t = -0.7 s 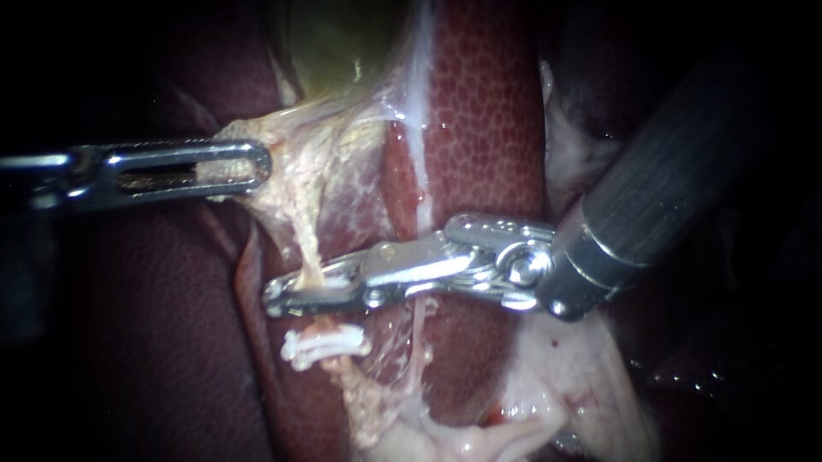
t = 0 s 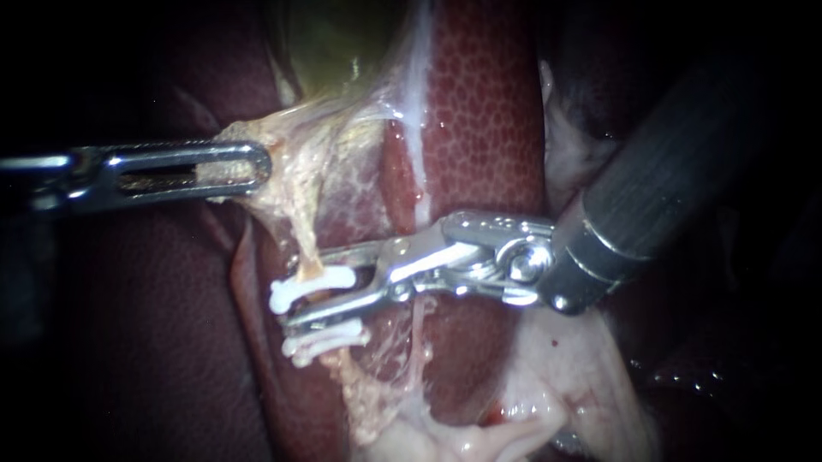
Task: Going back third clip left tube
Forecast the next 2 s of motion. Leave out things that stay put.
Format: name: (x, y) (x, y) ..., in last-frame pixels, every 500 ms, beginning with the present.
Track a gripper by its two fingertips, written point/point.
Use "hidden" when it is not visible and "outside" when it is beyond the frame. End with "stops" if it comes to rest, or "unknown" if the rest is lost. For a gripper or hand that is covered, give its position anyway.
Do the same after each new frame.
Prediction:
white surgical clip: (312, 286) (308, 287) (312, 288) (346, 286) (371, 285)
pair of white surgical clips: (325, 341) (327, 345) (330, 346) (353, 346) (371, 345)
yellowish cystic duct tube: (312, 277) (311, 278) (314, 280) (347, 281) (371, 282)
left gripper: (271, 164)/(267, 172) (269, 164)/(265, 173) (273, 164)/(269, 173) (331, 170)/(327, 179) (377, 178)/(374, 187)
right gripper: (281, 327)/(290, 264) (391, 296)/(392, 229) (470, 287)/(464, 213) (497, 292)/(487, 213) (504, 295)/(493, 216)

